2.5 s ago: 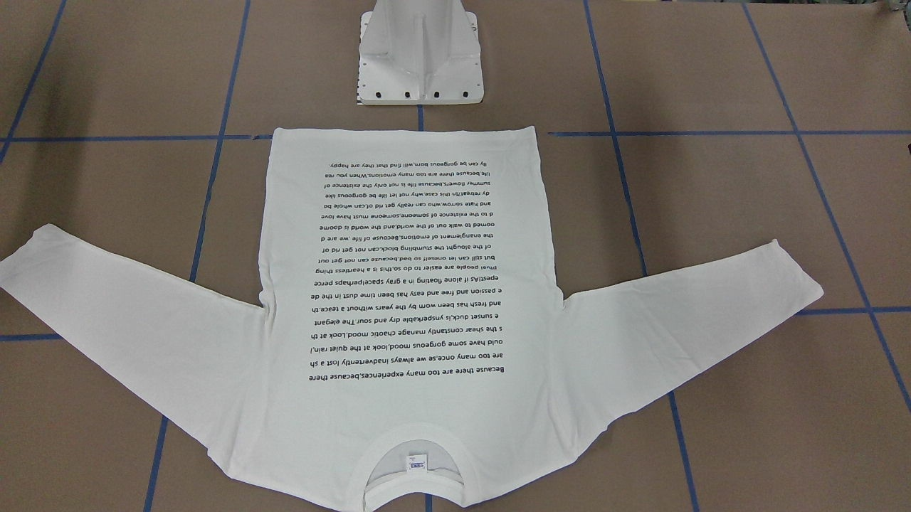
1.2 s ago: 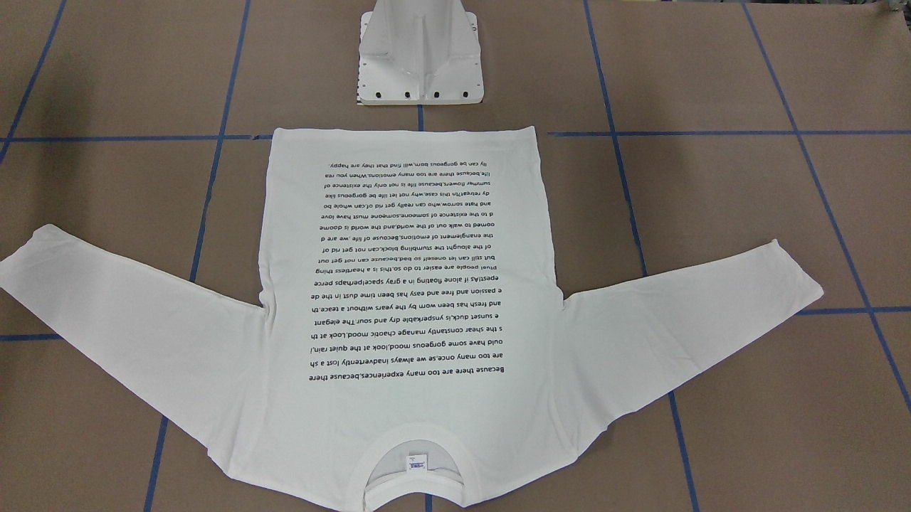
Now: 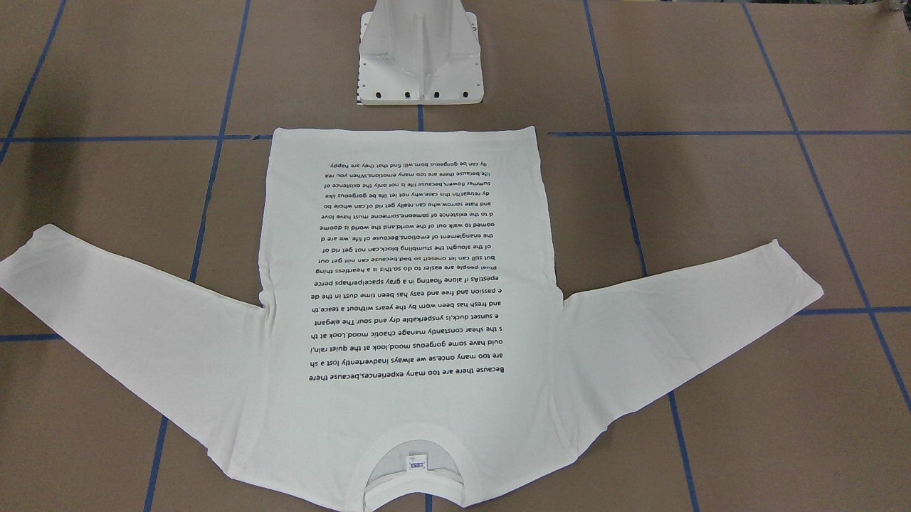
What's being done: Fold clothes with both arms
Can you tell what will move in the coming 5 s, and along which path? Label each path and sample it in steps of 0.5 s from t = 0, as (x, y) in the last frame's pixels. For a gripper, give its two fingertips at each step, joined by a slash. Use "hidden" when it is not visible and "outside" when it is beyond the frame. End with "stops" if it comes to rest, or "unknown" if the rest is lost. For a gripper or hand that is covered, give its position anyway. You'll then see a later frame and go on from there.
white long-sleeve shirt with black text: (408, 323) (408, 323) (408, 323) (408, 323) (408, 323) (408, 323) (408, 323) (408, 321) (408, 320) (408, 319) (431, 326)
robot's right gripper: outside (3, 259)/outside (6, 265)/outside (8, 267)/outside (13, 269)/outside (12, 272)/outside (3, 274)/outside outside outside (25, 216)/(25, 216) (239, 237)/(239, 236)

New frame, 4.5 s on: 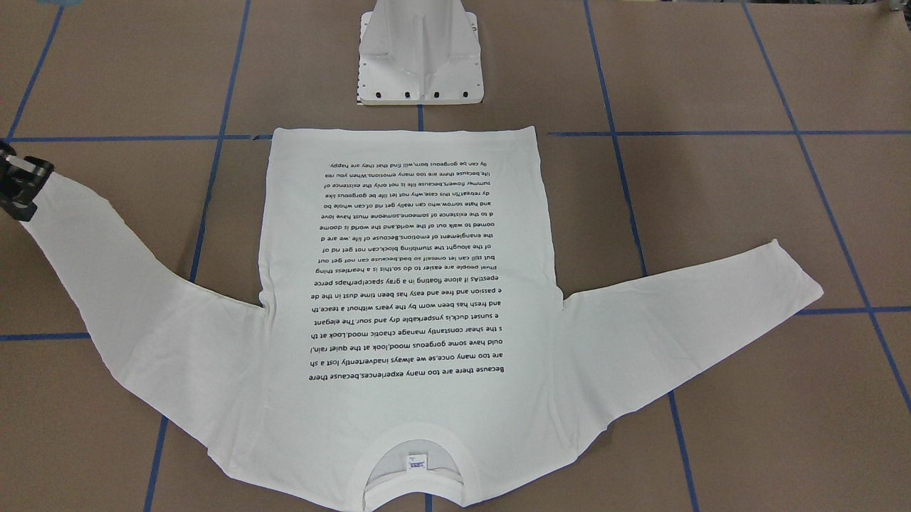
white long-sleeve shirt with black text: (408, 319) (432, 326) (439, 327) (445, 327) stops
robot's left gripper: outside outside outside outside outside outside outside outside/(861, 212) (850, 225)/(799, 214) (822, 229)/(775, 219) (800, 238)/(755, 227)
robot's right gripper: (32, 216)/(31, 216) (248, 238)/(247, 238) (456, 291)/(456, 291) (502, 292)/(502, 292) (518, 295)/(516, 295) (551, 305)/(514, 302) (529, 318)/(459, 315) (362, 331)/(289, 339) (189, 304)/(115, 324) (148, 275)/(75, 296) (147, 272)/(74, 293)

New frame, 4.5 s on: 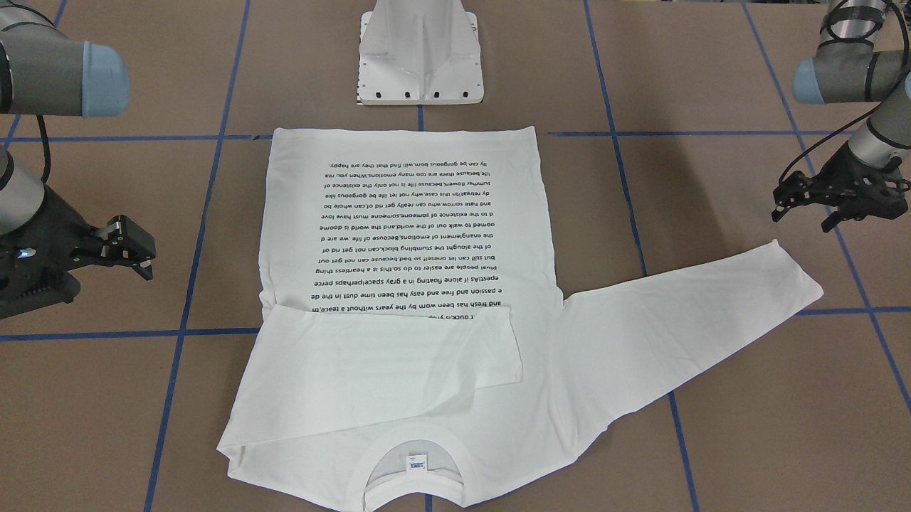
white long-sleeve shirt with black text: (450, 327) (450, 327) (450, 327) (450, 327) (450, 327) (449, 327) (448, 327) (445, 327) (434, 327) (423, 327) (416, 326)
robot's left gripper: (821, 229)/(774, 219) (800, 238)/(755, 227) (794, 244)/(751, 233) (780, 248)/(756, 242) (782, 249)/(756, 242) (775, 248)/(762, 245) (764, 246)/(764, 246) (752, 251)/(752, 251) (720, 254)/(720, 254) (632, 247)/(632, 247) (507, 253)/(507, 253)

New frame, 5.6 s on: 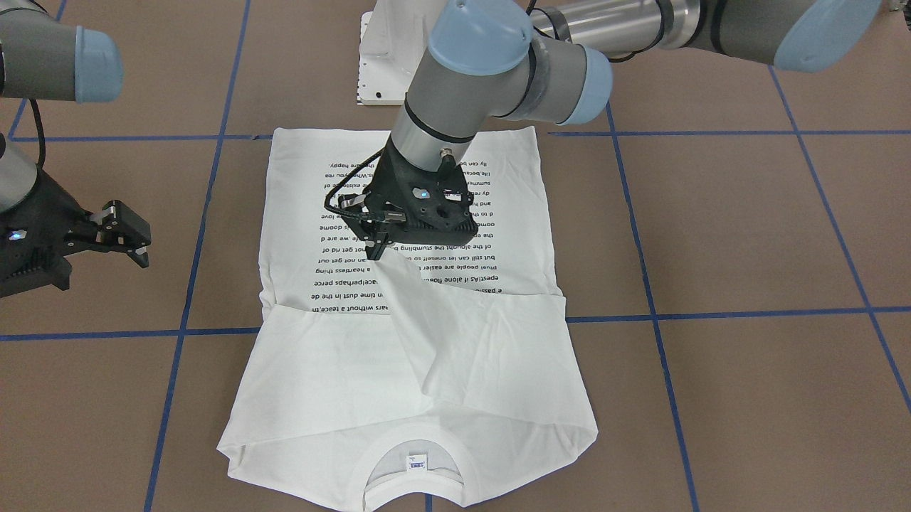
robot's left gripper: (374, 256)/(374, 256) (338, 243)/(337, 243) (380, 239)/(333, 232) (533, 254)/(477, 239) (663, 278)/(605, 255) (687, 278)/(630, 252) stops
robot's right gripper: (144, 263)/(71, 283) (144, 263)/(71, 283) (167, 263)/(96, 281) (273, 264)/(206, 277) (406, 293)/(345, 298) (446, 302)/(396, 311) (438, 297)/(399, 309) (431, 296)/(397, 307) (427, 297)/(397, 306) (417, 301)/(409, 304) (401, 311)/(400, 311)

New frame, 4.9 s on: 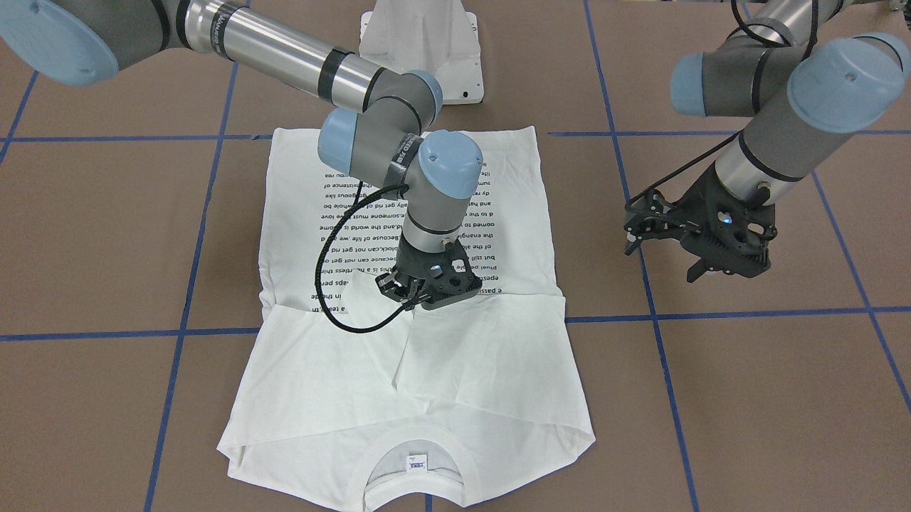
robot's left gripper: (686, 277)/(629, 251) (683, 275)/(626, 251) (682, 272)/(625, 247) (680, 270)/(623, 246) (656, 251)/(600, 233) (592, 185)/(541, 175) (558, 143)/(515, 136) (552, 131)/(514, 128) (539, 141)/(513, 140) stops
robot's right gripper: (407, 308)/(406, 308) (343, 335)/(341, 336) (298, 350)/(297, 351) (293, 354)/(286, 356) (330, 325)/(279, 340) (297, 232)/(242, 241) (288, 165)/(241, 173) (297, 150)/(253, 158) stops

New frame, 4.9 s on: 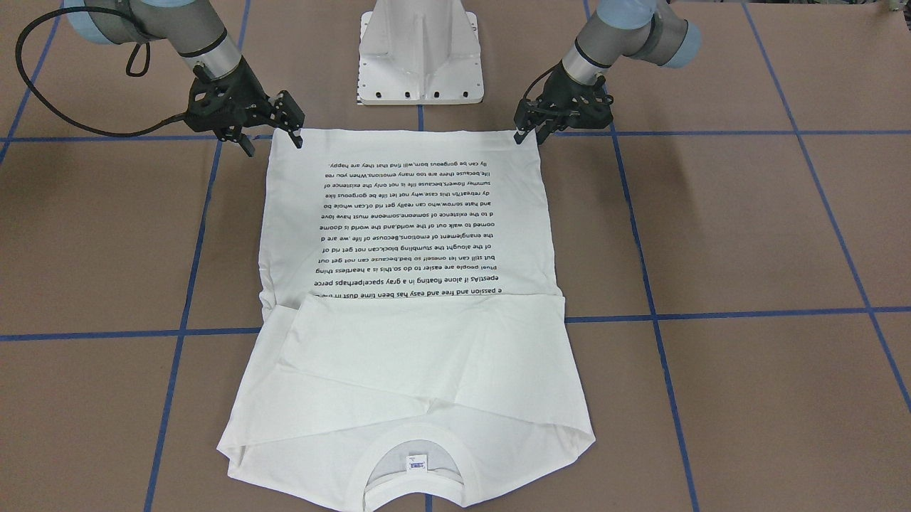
robot's left gripper: (537, 142)/(515, 141) (524, 140)/(523, 140) (517, 131)/(516, 131) (513, 126)/(512, 126) stops
robot's right gripper: (299, 148)/(256, 156) (299, 148)/(255, 156) (291, 147)/(249, 149) (301, 142)/(265, 135) (292, 144)/(264, 135) (291, 143)/(265, 133) (292, 140)/(266, 130) (292, 140)/(266, 130) (293, 139)/(269, 129) (289, 137)/(278, 132) (281, 130)/(281, 130)

